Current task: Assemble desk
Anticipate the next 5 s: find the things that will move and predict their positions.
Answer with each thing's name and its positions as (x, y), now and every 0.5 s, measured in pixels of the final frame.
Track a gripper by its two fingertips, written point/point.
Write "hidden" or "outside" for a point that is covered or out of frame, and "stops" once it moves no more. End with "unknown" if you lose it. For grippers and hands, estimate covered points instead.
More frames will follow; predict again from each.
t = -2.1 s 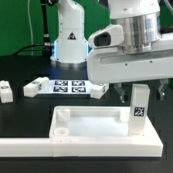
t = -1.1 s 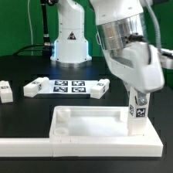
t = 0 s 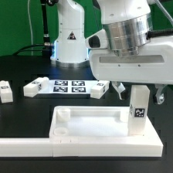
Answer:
gripper: (128, 99)/(156, 102) (128, 101)/(159, 99) (134, 100)/(149, 101) (134, 100)/(143, 103) (137, 98)/(145, 103) (127, 102)/(155, 105) (125, 103)/(157, 101) (128, 103)/(151, 101) (129, 102)/(143, 103) (134, 100)/(142, 104) (140, 100)/(141, 105)

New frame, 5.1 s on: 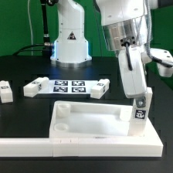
white desk leg: (140, 113) (137, 112) (135, 112) stops
gripper: (142, 100)/(142, 105) (140, 100)/(139, 106) (146, 91)/(144, 100) (150, 81)/(150, 90) (146, 78)/(151, 85) (149, 67)/(157, 74) (138, 74)/(154, 78) (131, 78)/(154, 80) (94, 87)/(118, 86) (93, 87)/(116, 86) (87, 83)/(107, 84)

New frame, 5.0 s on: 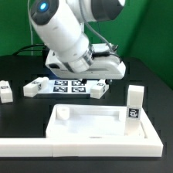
white desk leg: (100, 89) (100, 89) (100, 89) (100, 89) (101, 89) (99, 84) (95, 74) (92, 67) (83, 63) (74, 65) (67, 67)
gripper: (87, 83)/(107, 84) (84, 88)/(103, 89) (87, 89)/(106, 91) (91, 90)/(106, 92) (94, 90)/(102, 91) (93, 90)/(101, 91) (86, 68)/(96, 68) (79, 68)/(90, 68) (79, 56)/(91, 55) (66, 50)/(79, 49) (57, 54)/(70, 53)

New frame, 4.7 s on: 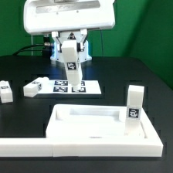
white desk leg: (72, 65) (64, 68) (57, 71) (53, 77) (53, 86) (56, 97) (58, 105) (57, 107) stops
gripper: (64, 52)/(77, 51) (53, 47)/(67, 47) (51, 47)/(65, 47) (46, 59)/(61, 59) (46, 63)/(61, 64) (50, 84)/(64, 85) (51, 89)/(66, 90) (50, 91)/(64, 92) (41, 91)/(73, 93) (40, 89)/(73, 91) (41, 87)/(74, 87)

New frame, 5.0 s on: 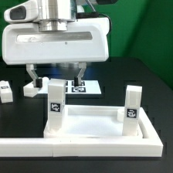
white desk leg: (132, 112) (132, 112) (135, 112) (138, 112) stops
white desk leg: (57, 107) (57, 107) (57, 107) (57, 108) (58, 108) (59, 109) (57, 109) (57, 109) (58, 109) (59, 109) (59, 109)
white desk top: (94, 125) (94, 125) (96, 125) (98, 125) stops
gripper: (41, 87)/(74, 87) (43, 98)/(75, 97) (51, 98)/(66, 98) (49, 100)/(59, 102) (55, 98)/(56, 103) (56, 93)/(63, 102) (51, 93)/(74, 100) (42, 95)/(74, 96) (52, 95)/(65, 96) (60, 94)/(68, 98) (67, 94)/(66, 99)

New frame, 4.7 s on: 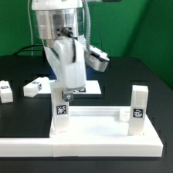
white desk leg: (60, 109) (59, 109) (57, 109) (57, 109) (57, 109) (60, 109) stops
gripper: (64, 94)/(67, 99) (67, 95)/(67, 100) (58, 93)/(77, 102) (47, 95)/(76, 99) (44, 96)/(76, 97) (54, 96)/(67, 98) (57, 96)/(63, 100) (67, 95)/(65, 100) (61, 95)/(69, 103) (53, 97)/(76, 103) (47, 95)/(78, 97)

